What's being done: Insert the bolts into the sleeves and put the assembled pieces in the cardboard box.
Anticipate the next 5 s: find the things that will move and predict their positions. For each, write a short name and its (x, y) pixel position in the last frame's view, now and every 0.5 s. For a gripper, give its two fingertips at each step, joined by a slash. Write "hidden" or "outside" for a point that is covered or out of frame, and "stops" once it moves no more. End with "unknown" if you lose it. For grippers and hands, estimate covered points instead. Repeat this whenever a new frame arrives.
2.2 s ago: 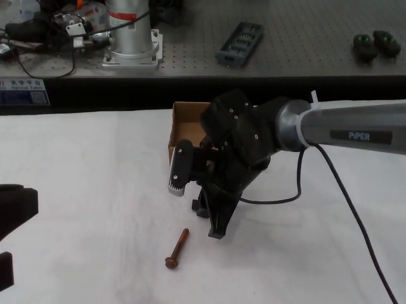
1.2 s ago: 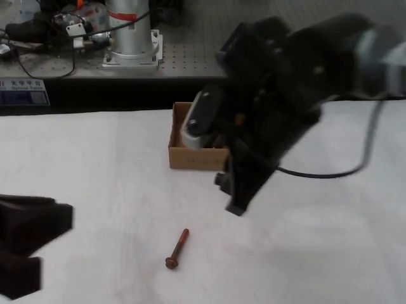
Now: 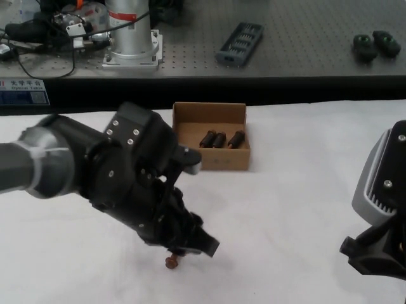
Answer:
rusty bolt: (177, 250) (177, 250) (190, 242) (204, 234) (217, 227) (203, 254) (194, 272) stops
left gripper: (174, 234)/(192, 247) (171, 247)/(185, 253) (184, 240)/(194, 248) (197, 232)/(203, 244) (209, 225)/(213, 239) (200, 247)/(195, 255) (194, 261)/(184, 265) (197, 261)/(180, 267) (205, 251)/(179, 265) (214, 231)/(186, 257) (166, 240)/(185, 246)

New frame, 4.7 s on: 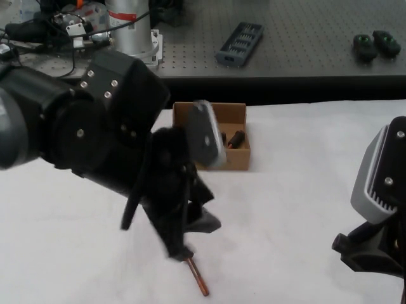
rusty bolt: (195, 272) (195, 272) (195, 272) (195, 272) (195, 273) (194, 274) (198, 247) (202, 178) (207, 124) (211, 75) (199, 67)
black sleeve: (346, 247) (355, 259) (355, 260) (355, 260) (355, 260) (355, 260) (355, 260) (287, 212) (239, 170) (201, 132) (214, 115)
left gripper: (218, 224)/(189, 253) (150, 248)/(185, 244) (156, 262)/(192, 251) (161, 276)/(199, 257) (170, 280)/(201, 262) (183, 272)/(195, 265) (188, 242)/(202, 238) (197, 166)/(209, 167) (206, 107)/(215, 112) (214, 56)/(220, 62) (201, 49)/(207, 54)
right gripper: (350, 244)/(342, 260) (358, 257)/(350, 272) (358, 257)/(350, 273) (358, 257)/(351, 273) (358, 258)/(351, 274) (358, 258)/(351, 274) (358, 258)/(351, 274) (289, 210)/(282, 224) (240, 168)/(233, 180) (200, 131)/(193, 141) (213, 114)/(208, 122)

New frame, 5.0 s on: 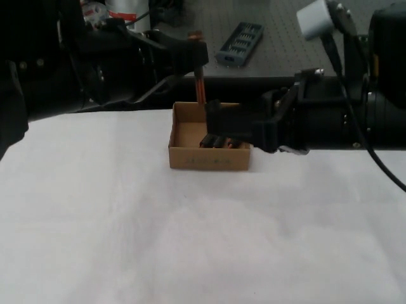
rusty bolt: (199, 67) (200, 54) (204, 44) (210, 51) (208, 54) (211, 55) (215, 56) (218, 59) (218, 68) (218, 80) (219, 93)
black sleeve: (214, 115) (223, 109) (223, 109) (223, 109) (222, 103) (223, 96) (223, 90) (223, 86) (221, 94) (222, 105) (222, 116)
left gripper: (201, 49)/(207, 54) (201, 35)/(208, 40) (205, 25)/(212, 29) (211, 29)/(217, 33) (209, 32)/(215, 36) (212, 34)/(219, 39) (216, 37)/(222, 41) (219, 40)/(225, 45) (218, 49)/(225, 54) (219, 60)/(225, 66) (219, 72)/(226, 77)
right gripper: (213, 114)/(208, 122) (221, 109)/(216, 117) (221, 109)/(216, 117) (221, 109)/(216, 117) (220, 103)/(215, 110) (220, 96)/(219, 102) (221, 90)/(223, 95) (220, 87)/(226, 91) (218, 95)/(225, 101) (220, 106)/(227, 112) (221, 116)/(228, 123)

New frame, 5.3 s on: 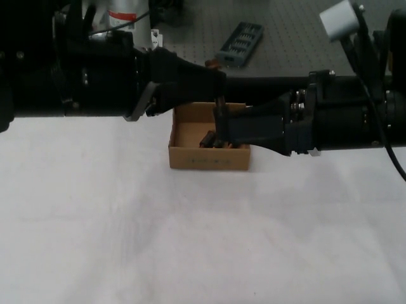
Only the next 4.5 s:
rusty bolt: (219, 100) (222, 106) (225, 112) (224, 112) (221, 109) (217, 110) (213, 125) (210, 137) stops
black sleeve: (223, 122) (224, 116) (225, 110) (223, 106) (220, 103) (216, 105) (212, 122) (209, 136) stops
left gripper: (219, 79)/(226, 84) (221, 76)/(232, 82) (223, 74)/(237, 81) (188, 90)/(194, 101) (129, 118)/(118, 136) (81, 141)/(58, 163) (80, 141)/(57, 164) (81, 152)/(59, 176) (88, 209)/(73, 233) (95, 265)/(87, 291)
right gripper: (221, 123)/(229, 130) (221, 116)/(229, 123) (221, 109)/(230, 116) (220, 104)/(225, 111) (218, 100)/(218, 107) (215, 97)/(212, 105) (212, 97)/(208, 111) (221, 110)/(216, 130) (274, 179)/(273, 195) (327, 248)/(331, 260)

